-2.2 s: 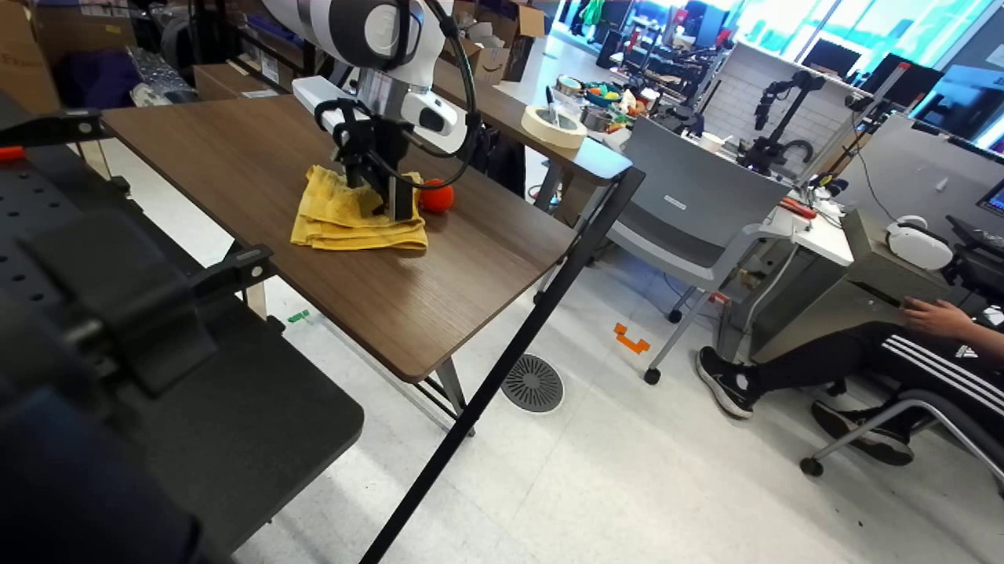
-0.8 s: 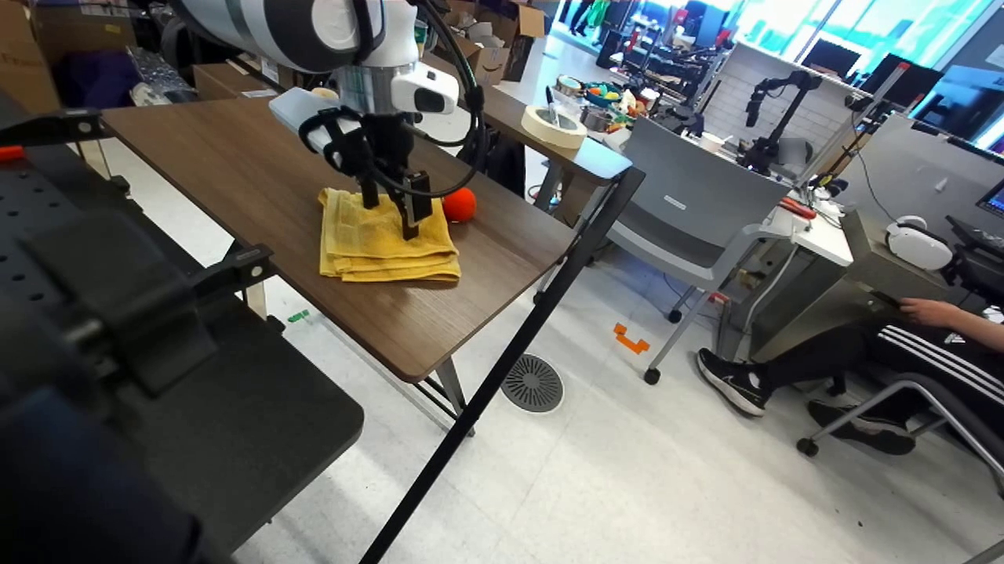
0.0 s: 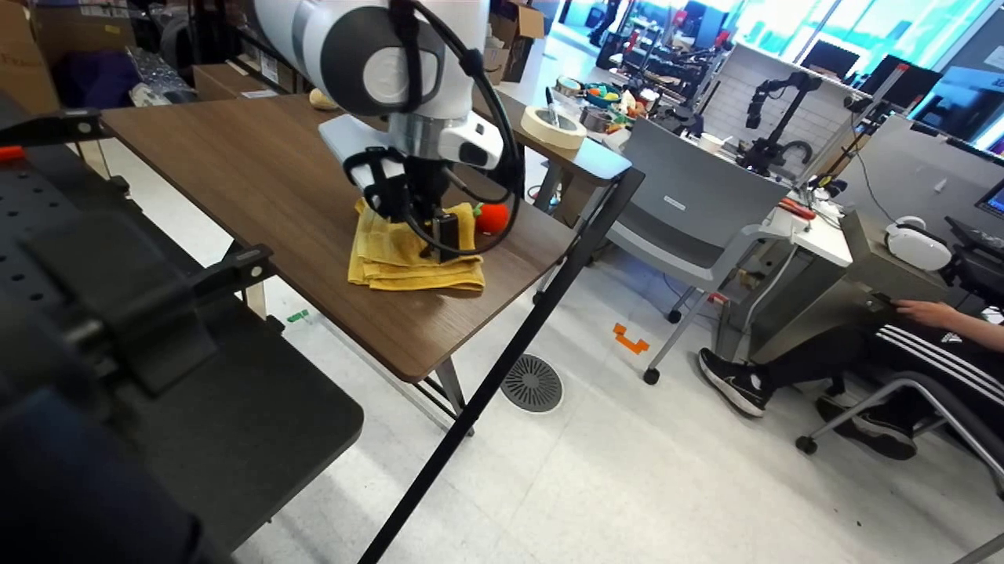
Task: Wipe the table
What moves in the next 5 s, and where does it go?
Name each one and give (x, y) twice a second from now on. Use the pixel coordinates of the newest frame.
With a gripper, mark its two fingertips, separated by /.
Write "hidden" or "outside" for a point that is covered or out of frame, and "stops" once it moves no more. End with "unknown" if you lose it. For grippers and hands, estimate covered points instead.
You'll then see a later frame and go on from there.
yellow cloth: (414, 249) (409, 244) (403, 238) (338, 177) (382, 184) (430, 208) (392, 179) (461, 210) (510, 247) (458, 221) (359, 178)
red toy tomato: (491, 216) (504, 224) (516, 232) (516, 232) (517, 232) (519, 232) (519, 233) (525, 287) (535, 384) hidden hidden
gripper: (428, 265)/(397, 229) (458, 296)/(428, 254) (414, 262)/(371, 232) (334, 173)/(285, 151) (405, 197)/(366, 170) (441, 233)/(407, 203) (407, 196)/(365, 177) (477, 225)/(443, 199) (539, 277)/(501, 244) (473, 235)/(430, 213) (383, 189)/(332, 178)

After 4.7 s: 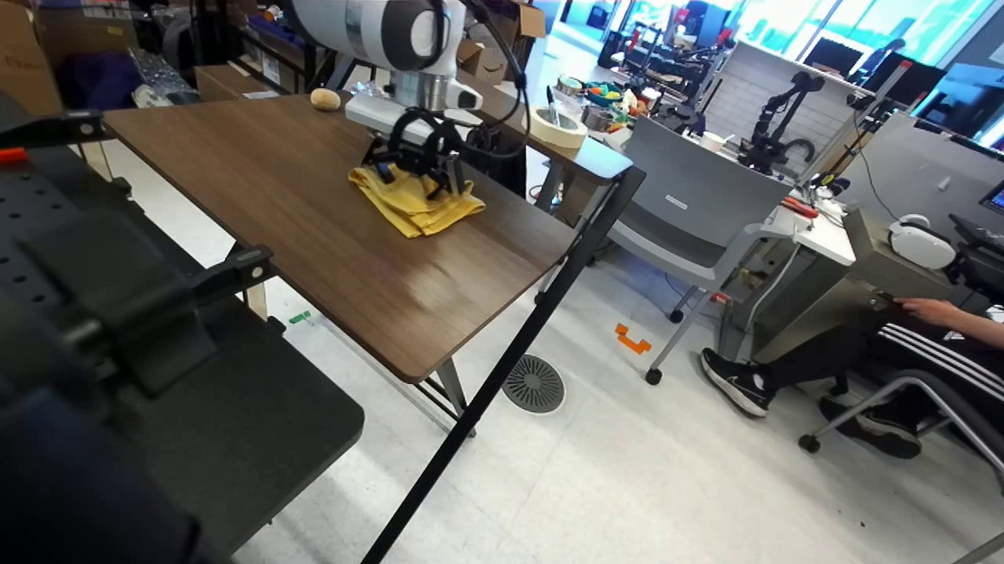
yellow cloth: (416, 199) (310, 159) (280, 152) (325, 184) (396, 233) (428, 238) (436, 214) (446, 197) (462, 209) (443, 201) (379, 172)
gripper: (434, 213)/(387, 197) (336, 170)/(281, 163) (275, 148)/(215, 147) (350, 194)/(294, 187) (424, 256)/(373, 237) (433, 257)/(390, 234) (410, 200)/(371, 182) (465, 224)/(433, 200) (492, 250)/(460, 224) (461, 217)/(419, 202) (396, 180)/(348, 174)

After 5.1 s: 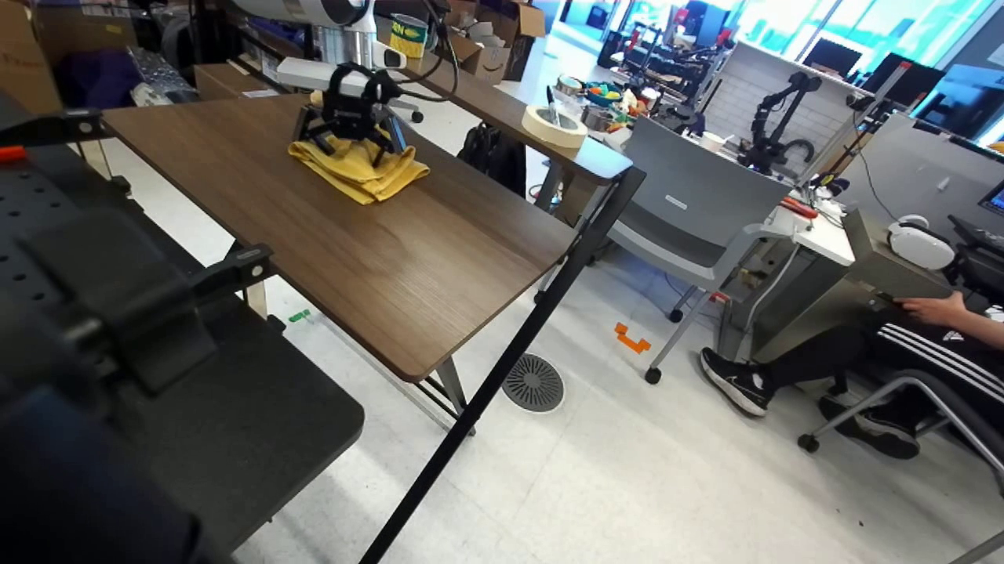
yellow cloth: (359, 166) (370, 197) (431, 252) (421, 251) (356, 208) (310, 183) (268, 161) (297, 168) (325, 175) stops
gripper: (380, 177)/(330, 171) (389, 213)/(337, 195) (443, 271)/(397, 240) (437, 272)/(387, 243) (382, 223)/(323, 212) (285, 173)/(221, 172) (300, 167)/(240, 171) (363, 189)/(307, 186) (343, 111)/(283, 97) (366, 53)/(314, 28) (364, 60)/(312, 35)

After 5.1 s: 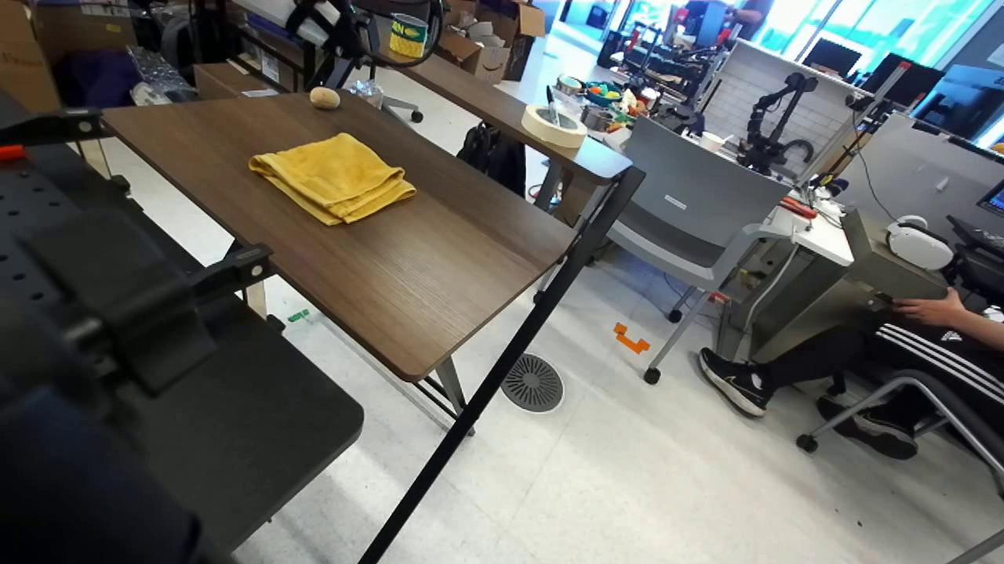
beige toy potato: (325, 99) (325, 99) (325, 99) (325, 99) (332, 99) (339, 103) (360, 121) (384, 143) (416, 157) (489, 147) (517, 206)
gripper: (359, 63)/(307, 38) (353, 68)/(305, 45) (352, 87)/(308, 64) (353, 112)/(310, 92) (345, 109)/(324, 99) (339, 106)/(330, 102) (394, 144)/(385, 140) (420, 172)/(413, 169) (415, 164)/(410, 161) (496, 148)/(492, 143) (523, 228)/(520, 220)

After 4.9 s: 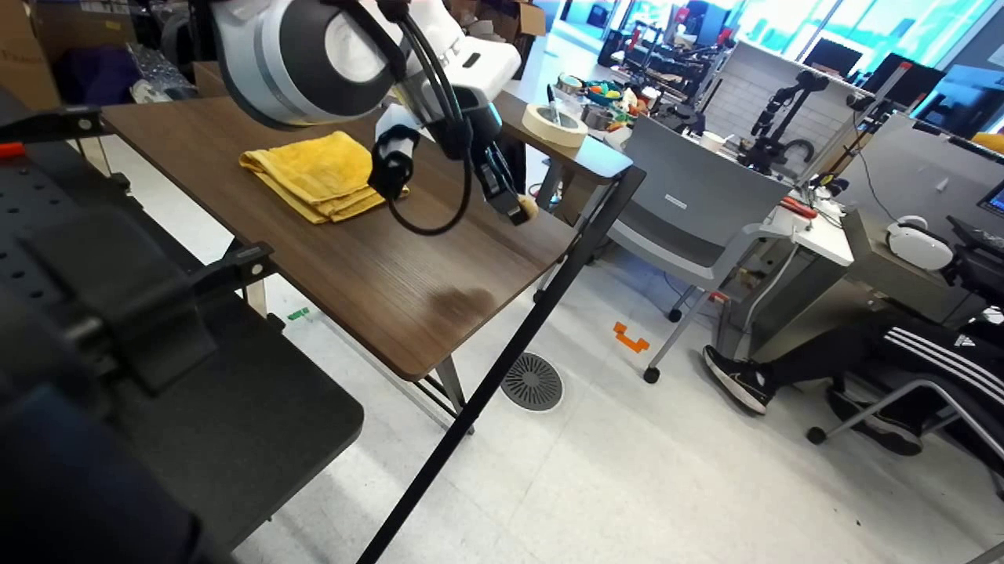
yellow cloth: (323, 177) (323, 177) (323, 177) (323, 177) (323, 177) (323, 177) (323, 179) (326, 192) (369, 226) (345, 211) (312, 189)
beige toy potato: (519, 207) (504, 204) (488, 201) (475, 199) stops
gripper: (520, 219)/(517, 210) (513, 230)/(511, 221) (484, 205)/(481, 196) (467, 203)/(452, 177) (391, 119)/(353, 90) (356, 141)/(316, 113) (367, 180)/(331, 153) (372, 201)/(335, 175) (421, 242)/(385, 213) (347, 189)/(303, 165) (341, 188)/(297, 165)

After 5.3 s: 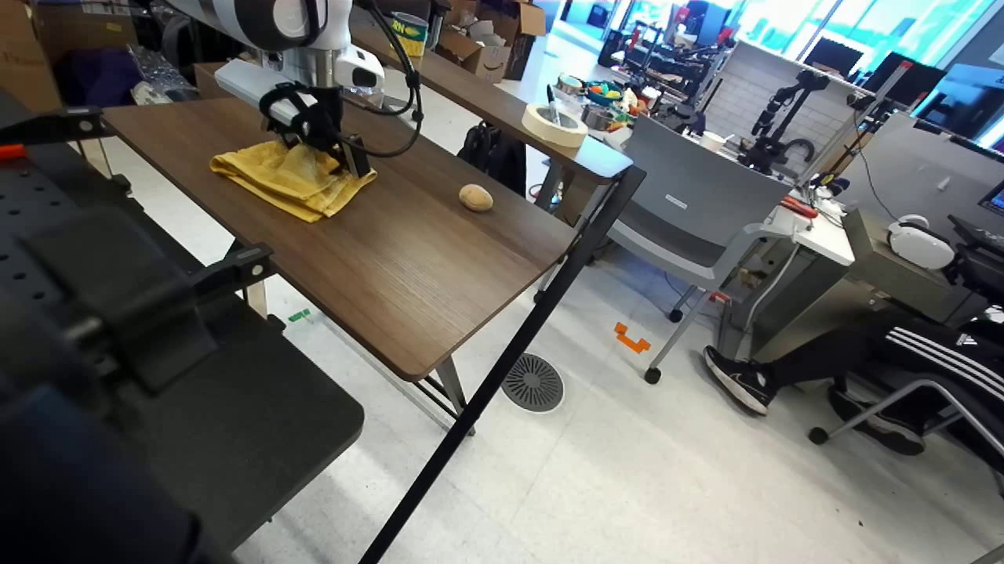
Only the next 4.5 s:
yellow cloth: (293, 177) (325, 161) (356, 146) (386, 162) (341, 132) (284, 121) (227, 115) (246, 142) (293, 175) (329, 195)
gripper: (339, 189)/(295, 166) (304, 150)/(258, 132) (392, 149)/(357, 132) (438, 181)/(407, 162) (379, 147)/(346, 129) (343, 136)/(304, 119) (278, 125)/(228, 112) (276, 143)/(223, 131) (350, 192)/(308, 174) (375, 209)/(337, 187)

